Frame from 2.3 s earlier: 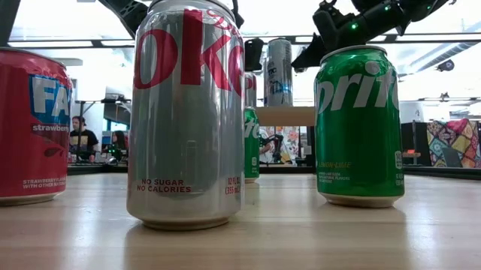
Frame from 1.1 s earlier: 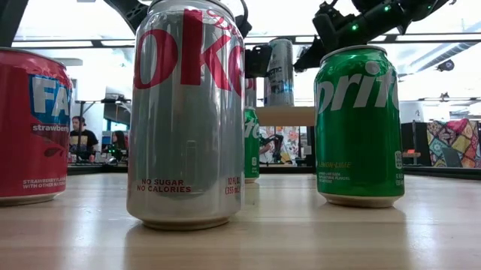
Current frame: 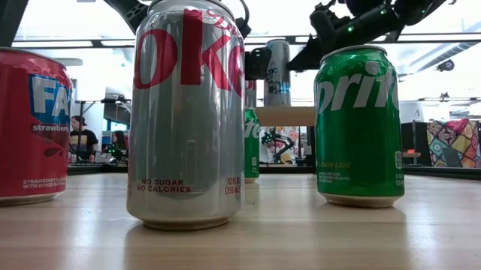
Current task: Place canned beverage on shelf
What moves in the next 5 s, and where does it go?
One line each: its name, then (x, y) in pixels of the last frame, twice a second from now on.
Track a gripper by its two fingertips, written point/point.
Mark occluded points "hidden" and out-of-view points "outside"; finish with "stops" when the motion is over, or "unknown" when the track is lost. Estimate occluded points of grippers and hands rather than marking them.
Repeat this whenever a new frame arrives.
robot's left gripper: (263, 73)/(263, 73) (265, 73)/(265, 73) (262, 72)/(262, 72) (252, 44)/(252, 44) (226, 8)/(226, 8) outside stops
robot's right gripper: (286, 66)/(286, 67) (288, 68)/(288, 68) (297, 56)/(298, 57) (291, 49)/(291, 50) (283, 58)/(283, 58) (284, 59)/(284, 59) (283, 58)/(283, 58) (283, 58)/(283, 58) (283, 56)/(283, 56) (280, 69)/(281, 69) (281, 70)/(281, 70)

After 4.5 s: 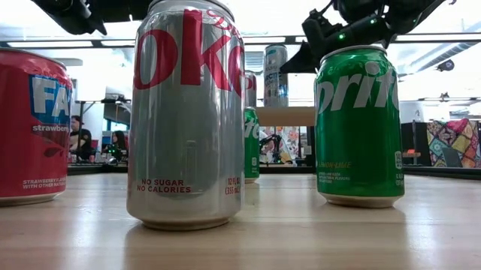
robot's left gripper: outside outside outside outside outside outside outside outside outside (212, 9)/(212, 9) (207, 21)/(207, 21)
robot's right gripper: (280, 69)/(281, 69) (281, 70)/(281, 70) (282, 71)/(282, 71) (282, 69)/(282, 70) (275, 60)/(275, 61) (271, 71)/(271, 71) (278, 28)/(278, 29) outside (319, 55)/(319, 56) (327, 96)/(328, 96) (276, 93)/(276, 93)

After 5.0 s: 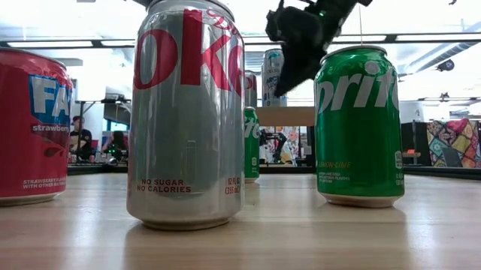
green Sprite can: (239, 145) (239, 145) (239, 145) (239, 145) (239, 145) (238, 145) (236, 145) (237, 138) (231, 78) hidden hidden
robot's left gripper: (207, 21)/(207, 21) (206, 22)/(206, 22) (207, 22)/(207, 22) (207, 23)/(207, 23) (205, 26)/(205, 26) (206, 27)/(206, 27) (206, 28)/(206, 28) (201, 11)/(201, 11) outside outside outside
robot's right gripper: (276, 93)/(276, 93) (243, 83)/(243, 83) (243, 89)/(243, 89) (239, 82)/(244, 90) (243, 92)/(252, 100) (234, 99)/(247, 105) (221, 121)/(236, 122) (222, 113)/(235, 119) (217, 47)/(230, 63) (205, 12)/(220, 30) (208, 34)/(225, 43)

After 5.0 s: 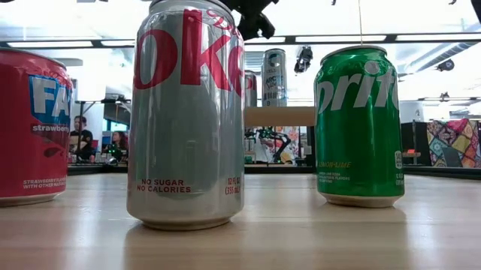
robot's right gripper: (208, 34)/(225, 43) (214, 52)/(232, 59) (215, 61)/(233, 66) (213, 60)/(234, 66) (212, 50)/(230, 57) (212, 15)/(228, 25) (243, 45)/(245, 46) (240, 53)/(240, 53) (238, 55)/(238, 55) (232, 55)/(232, 55) (230, 55)/(230, 55)

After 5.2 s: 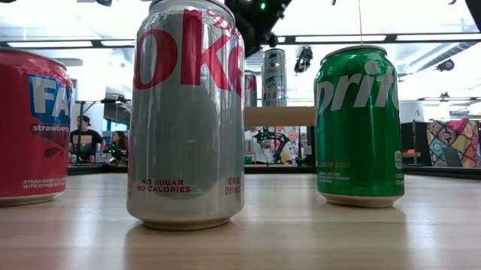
robot's left gripper: outside outside outside (201, 12)/(201, 12) (220, 52)/(220, 52) (223, 62)/(223, 62) (217, 66)/(217, 66) (217, 64)/(217, 64) (222, 64)/(222, 64) (217, 70)/(217, 70) (221, 28)/(221, 28)
robot's right gripper: (231, 64)/(231, 64) (230, 70)/(230, 70) (237, 49)/(238, 49) (261, 37)/(261, 37) (277, 34)/(277, 34) (279, 40)/(279, 40) (282, 47)/(282, 47) (293, 41)/(293, 41) (299, 42)/(299, 42) stops

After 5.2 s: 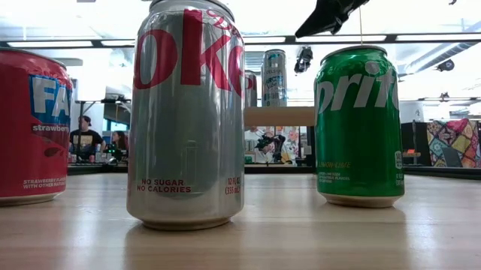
robot's left gripper: (213, 13)/(213, 13) (214, 27)/(214, 27) (218, 47)/(218, 47) (220, 59)/(220, 59) (215, 62)/(215, 62) (213, 54)/(213, 54) (213, 58)/(213, 58) (214, 70)/(214, 70) (216, 69)/(216, 69) (213, 71)/(213, 71) (212, 77)/(212, 77)
robot's right gripper: (295, 35)/(295, 35) (295, 34)/(295, 34) (297, 38)/(297, 38) (299, 41)/(299, 41) stops

